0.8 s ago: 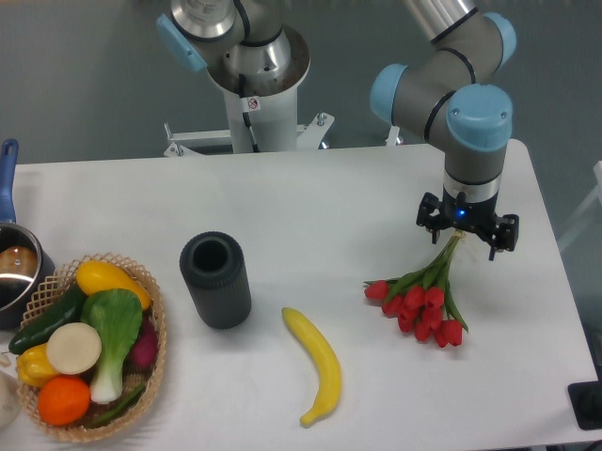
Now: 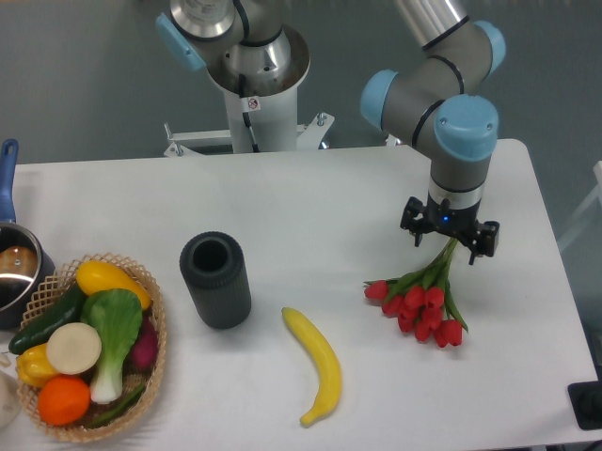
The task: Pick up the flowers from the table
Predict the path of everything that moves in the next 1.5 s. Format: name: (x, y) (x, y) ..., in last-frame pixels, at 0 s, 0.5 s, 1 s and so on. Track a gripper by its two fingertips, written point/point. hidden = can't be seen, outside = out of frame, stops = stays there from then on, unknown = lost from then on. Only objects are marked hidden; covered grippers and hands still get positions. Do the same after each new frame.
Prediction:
gripper: (418, 245)/(472, 264) (410, 260)/(455, 275) (403, 274)/(438, 287) (416, 273)/(433, 279)

